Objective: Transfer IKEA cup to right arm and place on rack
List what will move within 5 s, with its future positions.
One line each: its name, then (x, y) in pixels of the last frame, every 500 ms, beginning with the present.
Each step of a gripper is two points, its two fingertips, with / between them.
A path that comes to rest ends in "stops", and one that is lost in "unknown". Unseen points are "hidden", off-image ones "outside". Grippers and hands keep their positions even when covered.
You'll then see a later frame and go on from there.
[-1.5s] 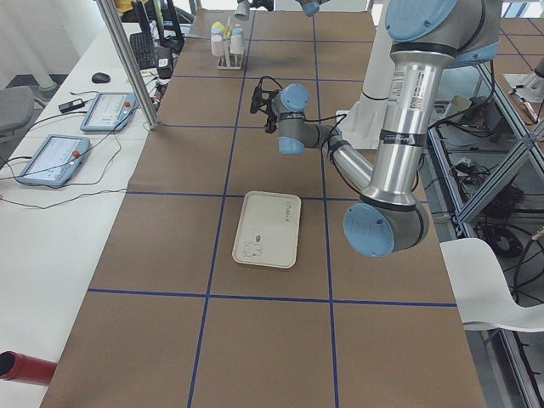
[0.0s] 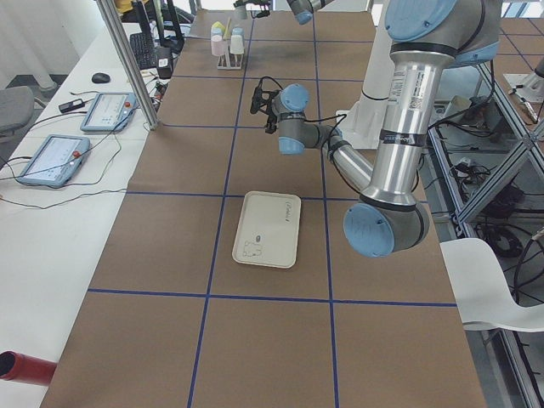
grey IKEA cup: (241, 11) (239, 15) (238, 19) (237, 22) (236, 23) stops
robot's left gripper: (267, 126)/(272, 104) (267, 126)/(272, 104) (267, 127)/(272, 105) (267, 127)/(272, 105) (267, 127)/(272, 105) (268, 127)/(273, 105) (268, 127)/(273, 105) (268, 127)/(273, 105) (268, 126)/(273, 104) (266, 127)/(271, 105) (249, 152)/(259, 132)
robot's right gripper: (243, 4)/(236, 6) (241, 7)/(234, 10) (240, 11)/(233, 14) (239, 12)/(232, 16) (238, 13)/(231, 16) (237, 13)/(230, 16) (239, 12)/(229, 16) (239, 11)/(228, 14) (243, 20)/(232, 14) (251, 35)/(240, 21) (252, 37)/(245, 29)

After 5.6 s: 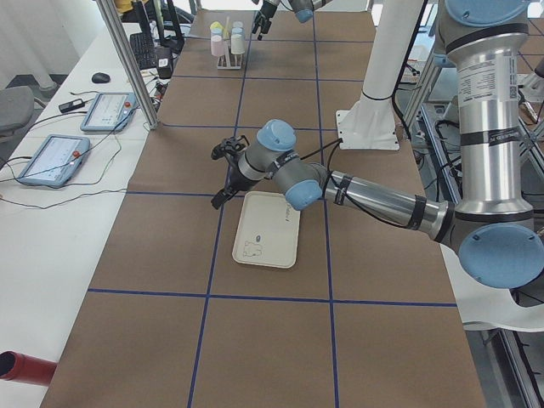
robot's left gripper: (215, 209)/(234, 194) (220, 272)/(237, 250) (240, 301)/(251, 272) (254, 297)/(263, 267) (250, 293)/(261, 264) (249, 293)/(259, 263) (246, 284)/(257, 256) stops
robot's right gripper: (260, 39)/(255, 33) (263, 19)/(258, 13) (272, 1)/outside (287, 7)/outside (288, 8)/(287, 0) (289, 9)/(287, 1) (287, 8)/(286, 0) (284, 8)/(282, 2) stops

